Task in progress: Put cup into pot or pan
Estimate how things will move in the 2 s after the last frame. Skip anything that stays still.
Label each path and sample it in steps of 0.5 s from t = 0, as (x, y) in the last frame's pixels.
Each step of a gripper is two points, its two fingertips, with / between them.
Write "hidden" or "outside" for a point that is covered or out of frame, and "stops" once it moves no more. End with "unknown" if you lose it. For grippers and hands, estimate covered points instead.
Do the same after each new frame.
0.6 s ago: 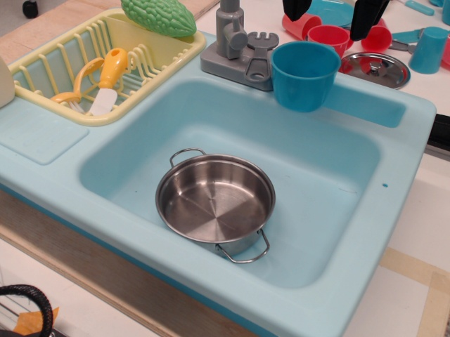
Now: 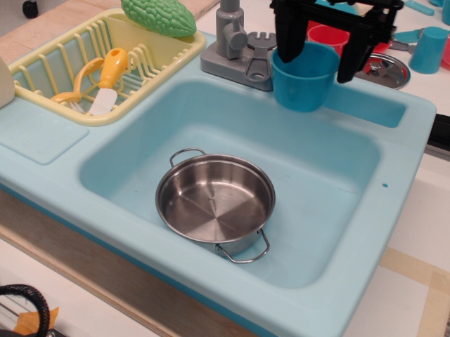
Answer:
blue plastic cup: (304, 76) (298, 73) (291, 71) (255, 73) (214, 109)
black robot gripper: (288, 60)/(342, 81) (297, 72)/(330, 86) (307, 84)/(317, 91) (272, 92)/(284, 99) (237, 126)/(250, 134)

